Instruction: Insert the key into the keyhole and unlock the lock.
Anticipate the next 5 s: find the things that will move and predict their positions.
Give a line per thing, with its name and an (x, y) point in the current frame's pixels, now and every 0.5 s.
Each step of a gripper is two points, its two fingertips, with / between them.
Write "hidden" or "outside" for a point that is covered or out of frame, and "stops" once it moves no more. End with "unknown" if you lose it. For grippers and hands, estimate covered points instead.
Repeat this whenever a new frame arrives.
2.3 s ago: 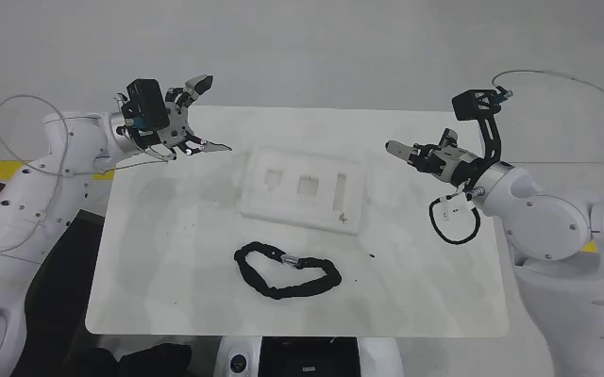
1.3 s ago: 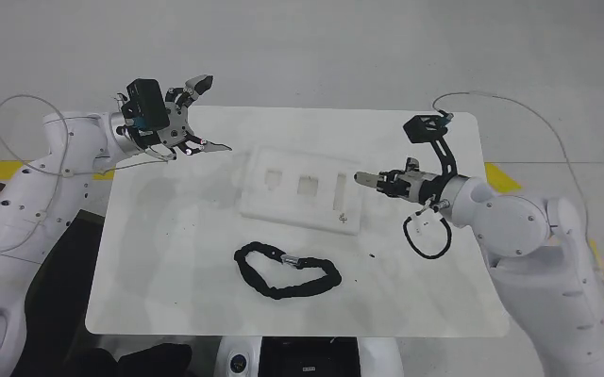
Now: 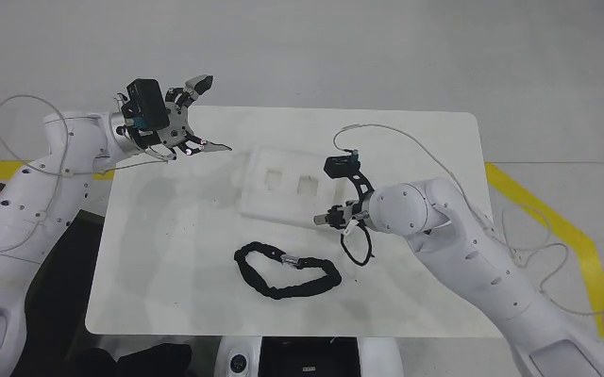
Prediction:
white foam block with slots: (303, 189) (303, 189) (303, 189) (304, 187) (315, 181) (320, 178) stops
robot's left gripper: (212, 79)/(231, 154) (212, 79)/(231, 154) (212, 79)/(231, 154) (212, 79)/(231, 154) (212, 79)/(231, 154) (212, 79)/(231, 154) (212, 79)/(231, 154) (212, 79)/(231, 154) (245, 112)/(251, 187) (280, 170)/(269, 238) (286, 185)/(270, 250)
robot's right gripper: (311, 221)/(347, 213) (326, 220)/(348, 216) (335, 218)/(346, 215) (342, 212)/(343, 212) (357, 198)/(358, 198) (367, 190)/(368, 190) (378, 193)/(379, 193) (393, 175)/(394, 175) stops

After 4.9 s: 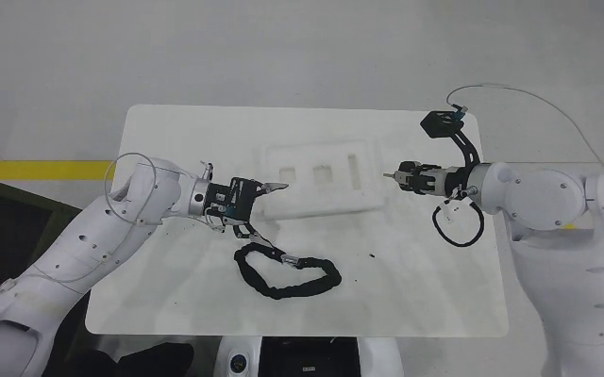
small silver key: (392, 175) (392, 175) (392, 175) (392, 175) (392, 175) (392, 175) (392, 175) (392, 175) (376, 190) (350, 201) (323, 209)
black chain lock: (286, 271) (286, 271) (286, 271) (286, 271) (286, 271) (286, 271) (286, 271) (287, 271) (289, 264) (290, 255) (291, 246)
robot's left gripper: (287, 185)/(270, 250) (289, 192)/(272, 256) (294, 229)/(269, 286) (296, 235)/(270, 289) (299, 247)/(283, 280) (296, 250)/(285, 275) (294, 251)/(283, 277) (290, 262)/(289, 264) (299, 242)/(298, 244) (298, 221)/(298, 223) (302, 210)/(302, 212)
robot's right gripper: (393, 175)/(394, 175) (393, 175)/(394, 175) (393, 175)/(394, 175) (393, 175)/(394, 175) (393, 175)/(394, 175) (393, 175)/(394, 175) (393, 175)/(394, 175) (393, 175)/(394, 175) (381, 186)/(381, 186) (340, 212)/(341, 211) (317, 212)/(318, 212)

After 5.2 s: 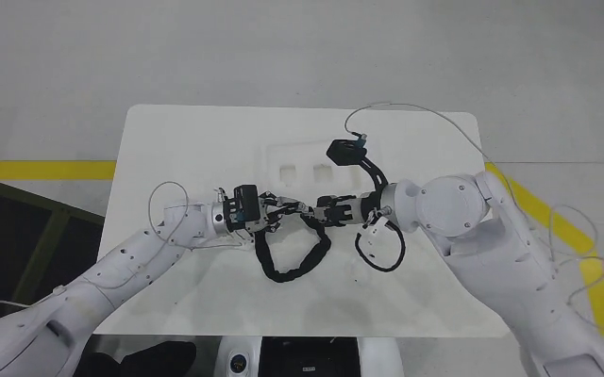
small silver key: (312, 212) (311, 210) (310, 208) (309, 207) (307, 207) (304, 208) (302, 208) (300, 207) (302, 207) stops
robot's right gripper: (313, 213)/(313, 212) (311, 206)/(312, 206) (311, 205)/(312, 204) (309, 203)/(310, 203) (306, 204)/(307, 203) (305, 207)/(306, 207) (302, 207)/(303, 207) (291, 207)/(313, 202) (306, 204)/(326, 200) (315, 206)/(319, 204) (311, 204)/(312, 204)

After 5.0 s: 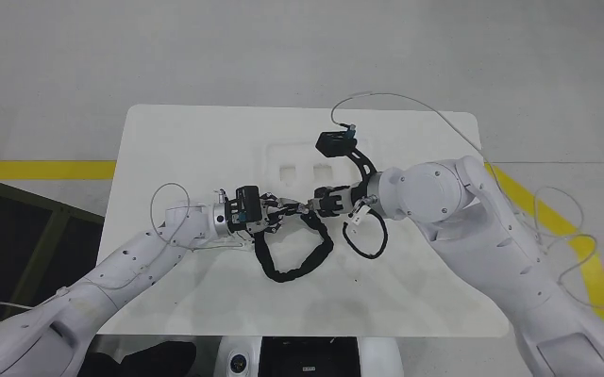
small silver key: (307, 205) (308, 206) (308, 206) (310, 205) (321, 201) (325, 200) (324, 203) (323, 206) (322, 210) (319, 210) (323, 204)
robot's left gripper: (302, 210)/(302, 212) (302, 210)/(302, 212) (305, 213)/(306, 215) (302, 215)/(302, 217) (309, 211)/(308, 212) (312, 213)/(311, 215) stops
robot's right gripper: (311, 204)/(312, 204) (306, 207)/(307, 207) (302, 199)/(340, 178) (328, 216)/(352, 164) (332, 233)/(343, 171) (327, 228)/(334, 174) (324, 204)/(325, 196) (321, 210)/(321, 202) (319, 216)/(320, 209) (317, 212)/(319, 207) (317, 215)/(334, 177)

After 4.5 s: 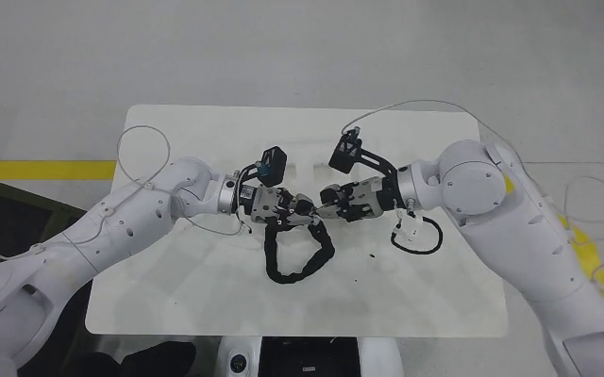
small silver key: (319, 210) (323, 204) (323, 204) (323, 205) (319, 209) (316, 213) (313, 213) (314, 204) (309, 192) stops
robot's left gripper: (314, 216)/(314, 218) (312, 215)/(312, 217) (312, 216)/(311, 218) (313, 217)/(313, 218) (313, 217)/(313, 218) (311, 216)/(311, 218) (310, 215)/(310, 217) (310, 215)/(310, 217) (289, 199)/(289, 201) (284, 174)/(284, 209) (270, 113)/(272, 178)
robot's right gripper: (317, 212)/(319, 207) (317, 215)/(334, 177) (326, 227)/(343, 168) (320, 213)/(326, 187) (321, 210)/(322, 208) (315, 222)/(315, 221) (306, 221)/(306, 220) (304, 223)/(326, 196) (333, 210)/(360, 179) (350, 193)/(381, 168) (383, 138)/(420, 118)

